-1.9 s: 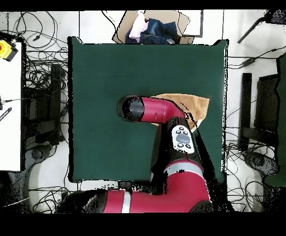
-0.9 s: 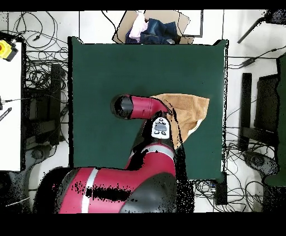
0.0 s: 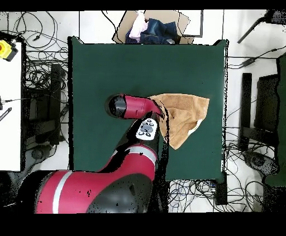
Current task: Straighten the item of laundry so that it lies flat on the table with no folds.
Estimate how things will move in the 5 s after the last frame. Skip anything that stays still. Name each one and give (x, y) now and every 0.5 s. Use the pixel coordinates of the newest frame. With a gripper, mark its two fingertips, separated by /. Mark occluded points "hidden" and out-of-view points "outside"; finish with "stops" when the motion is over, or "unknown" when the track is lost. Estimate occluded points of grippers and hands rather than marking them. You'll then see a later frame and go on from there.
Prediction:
gripper: (130, 102)/(138, 102) (131, 102)/(138, 102) (132, 102)/(139, 101) (139, 103)/(146, 102) (152, 101)/(159, 101) (158, 102)/(165, 101) (159, 101)/(166, 100) (157, 95)/(164, 95) (151, 83)/(159, 84) (147, 77)/(155, 80) (141, 81)/(149, 83)

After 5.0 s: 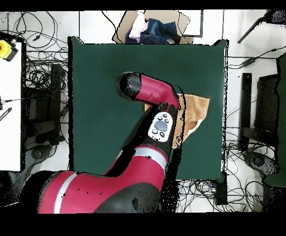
gripper: (140, 84)/(148, 85) (143, 88)/(150, 89) (147, 83)/(155, 84) (150, 77)/(158, 78) (155, 81)/(163, 82) (164, 93)/(171, 94) (168, 102)/(175, 103) (164, 101)/(171, 102) (164, 98)/(171, 100) (168, 94)/(175, 95) (169, 97)/(176, 99)

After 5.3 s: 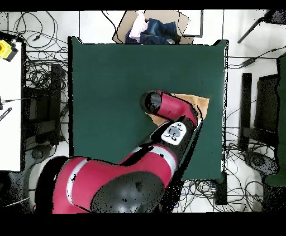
tan towel: (177, 115) (177, 115) (177, 115) (176, 115) (176, 114) (176, 114) (176, 114) (174, 115) (170, 118) (167, 120) (166, 120)
gripper: (169, 98)/(176, 101) (167, 100)/(174, 104) (160, 99)/(167, 102) (158, 99)/(165, 102) (158, 98)/(165, 101) (159, 98)/(159, 98) (159, 98)/(159, 98) (158, 99)/(158, 99) (149, 107)/(149, 107) (144, 110)/(144, 110) (140, 110)/(147, 109)

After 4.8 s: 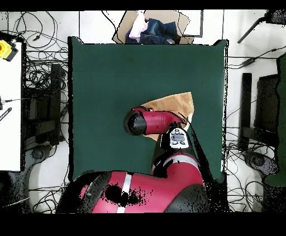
tan towel: (166, 120) (166, 120) (166, 120) (164, 121) (164, 122) (164, 122) (164, 122) (163, 123) (163, 123) (163, 124) (161, 126)
gripper: (142, 110)/(146, 110) (140, 110)/(147, 109) (140, 110)/(147, 109) (139, 113)/(147, 112) (139, 115)/(146, 115) (141, 116)/(141, 116) (141, 116)/(141, 116) (143, 122)/(143, 122) (143, 130)/(143, 130) (139, 135)/(139, 135) (136, 146)/(136, 146)

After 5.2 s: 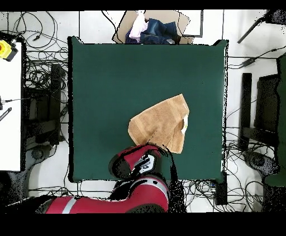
gripper: (139, 150)/(139, 150) (144, 157)/(150, 154) (149, 161)/(155, 157) (150, 155)/(157, 153) (151, 153)/(158, 150) (148, 148)/(155, 145) (144, 136)/(151, 134) (140, 130)/(148, 129) (136, 140)/(143, 138) (138, 150)/(145, 147) (140, 149)/(144, 148)

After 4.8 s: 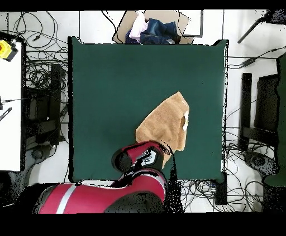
gripper: (139, 149)/(146, 147) (141, 149)/(141, 149) (141, 148)/(141, 148) (141, 148)/(141, 148) (140, 148)/(140, 148) (139, 147)/(139, 147) (139, 147)/(139, 147) (137, 146)/(137, 146) (135, 144)/(135, 144) stops

